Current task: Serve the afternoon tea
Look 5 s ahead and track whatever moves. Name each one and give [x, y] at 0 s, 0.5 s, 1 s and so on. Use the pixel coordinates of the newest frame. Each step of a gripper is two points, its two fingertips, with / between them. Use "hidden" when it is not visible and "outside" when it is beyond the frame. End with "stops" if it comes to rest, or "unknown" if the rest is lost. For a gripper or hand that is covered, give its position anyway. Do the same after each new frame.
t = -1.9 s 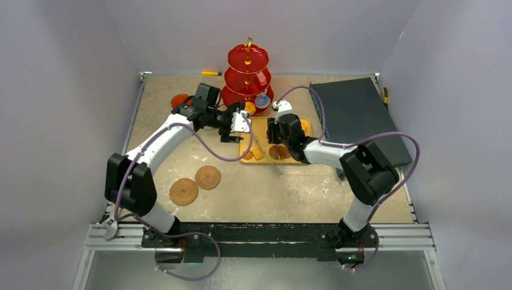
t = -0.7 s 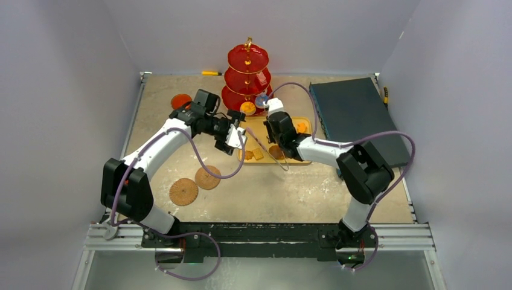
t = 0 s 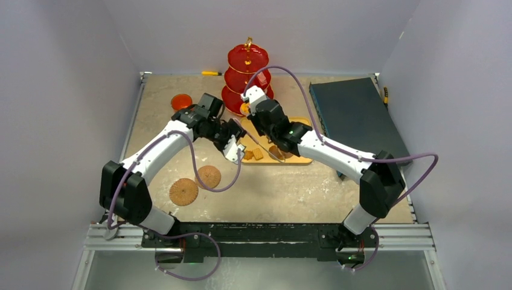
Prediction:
pink-tipped metal tongs: [260, 141] [262, 150] [262, 148] [258, 140] [256, 113] [256, 106] [259, 101] [263, 99] [267, 102] stops
robot's left gripper: [245, 134]/[237, 146] [245, 125]/[236, 141] [240, 132]/[236, 140] [238, 137]/[237, 139] [242, 132]/[243, 134] [241, 135]/[241, 136] [243, 128]/[243, 130] [248, 126]/[248, 128] [251, 128]/[251, 130] stops
robot's right gripper: [258, 120]/[258, 120] [257, 123]/[257, 123] [255, 120]/[255, 120] [252, 118]/[253, 117] [253, 98]/[275, 83] [282, 81]/[303, 68] [289, 104]/[298, 90] [266, 113]/[269, 92] [259, 116]/[259, 92] [262, 123]/[259, 98] [260, 122]/[259, 93]

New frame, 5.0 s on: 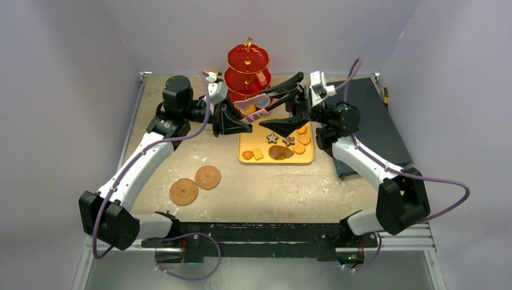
pink-tipped metal tongs: [267, 103] [267, 101] [268, 100] [272, 102] [277, 113] [279, 132] [276, 135] [277, 134] [276, 128] [269, 100] [257, 89]
robot's left gripper: [253, 127]/[252, 129] [254, 126]/[253, 128] [254, 122]/[254, 124] [249, 97]/[252, 123] [224, 82]/[240, 104] [216, 80]/[236, 99] [217, 80]/[236, 99] [217, 77]/[235, 95] [216, 77]/[234, 94] [213, 76]/[232, 92] [212, 75]/[231, 92]
robot's right gripper: [260, 122]/[259, 93] [256, 115]/[257, 90] [255, 109]/[257, 92] [260, 101]/[267, 86] [270, 119]/[283, 108] [268, 129]/[282, 120] [265, 133]/[279, 125] [268, 133]/[278, 127] [268, 127]/[276, 123] [259, 96]/[268, 92] [248, 85]/[256, 80]

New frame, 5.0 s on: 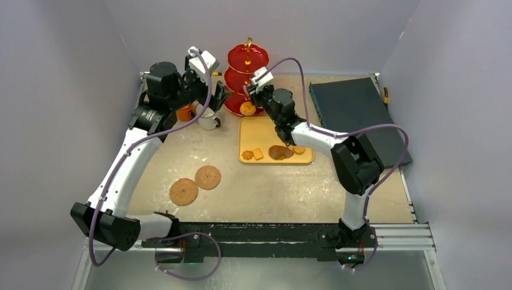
pink-tipped metal tongs: [256, 88] [261, 80] [264, 70] [267, 63] [271, 63] [285, 84] [303, 116] [303, 118] [302, 120] [287, 115] [267, 109]
robot's right gripper: [248, 86]/[256, 81] [253, 74]/[263, 69] [257, 54]/[267, 49] [255, 60]/[266, 54] [256, 55]/[271, 46] [281, 82]/[297, 77] [295, 115]/[310, 113] [297, 119]/[310, 118] [296, 119]/[308, 118] [293, 115]/[303, 114] [261, 101]/[270, 100]

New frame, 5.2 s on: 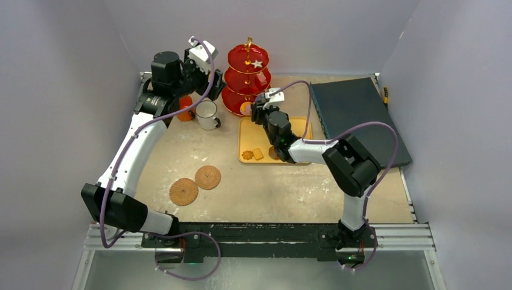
pink-tipped metal tongs: [258, 106] [250, 104] [246, 106] [256, 112] [284, 126] [291, 133] [291, 135] [290, 135] [285, 112] [270, 78] [264, 81]
robot's right gripper: [253, 103]/[261, 102] [244, 101]/[253, 101] [236, 101]/[249, 101] [248, 103]/[261, 103] [277, 122]/[291, 122] [285, 132]/[300, 133] [285, 132]/[299, 133] [282, 130]/[293, 130] [279, 105]/[289, 105] [264, 73]/[273, 73] [257, 77]/[271, 76]

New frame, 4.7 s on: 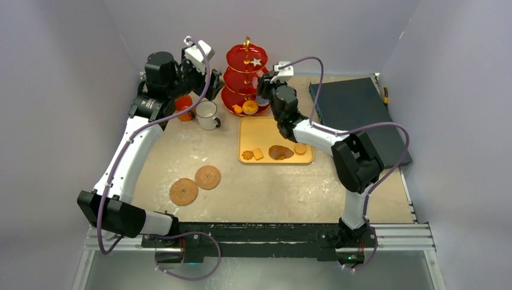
pink-tipped metal tongs: [265, 81] [268, 84] [292, 100] [306, 128] [306, 135] [306, 136] [304, 131] [300, 122] [273, 99] [255, 86] [252, 85]
robot's left gripper: [208, 69]/[225, 82] [208, 69]/[225, 82] [207, 69]/[224, 82] [205, 84]/[222, 95] [201, 89]/[218, 99] [200, 85]/[218, 95] [200, 85]/[218, 95] [199, 81]/[217, 91] [199, 79]/[216, 89] stops
robot's right gripper: [260, 77]/[270, 76] [259, 79]/[274, 79] [287, 98]/[302, 99] [300, 129]/[315, 131] [300, 134]/[314, 136] [299, 133]/[314, 135] [298, 138]/[311, 139] [294, 134]/[305, 135] [265, 83]/[276, 83] [247, 81]/[257, 81] [243, 81]/[258, 81]

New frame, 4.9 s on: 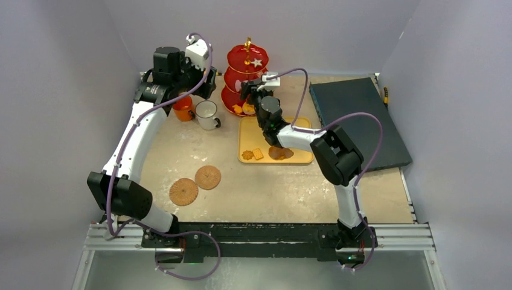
pink-tipped metal tongs: [250, 85] [265, 86] [288, 113] [305, 131] [306, 131] [305, 128] [295, 105] [271, 91] [246, 82] [244, 82] [252, 97]
robot's right gripper: [243, 82]/[258, 82] [257, 83]/[273, 82] [289, 120]/[305, 122] [296, 134]/[312, 138] [299, 129]/[314, 133] [299, 125]/[310, 128] [289, 112]/[299, 114] [254, 76]/[264, 76] [240, 77]/[250, 78] [236, 77]/[250, 77] [248, 88]/[264, 87]

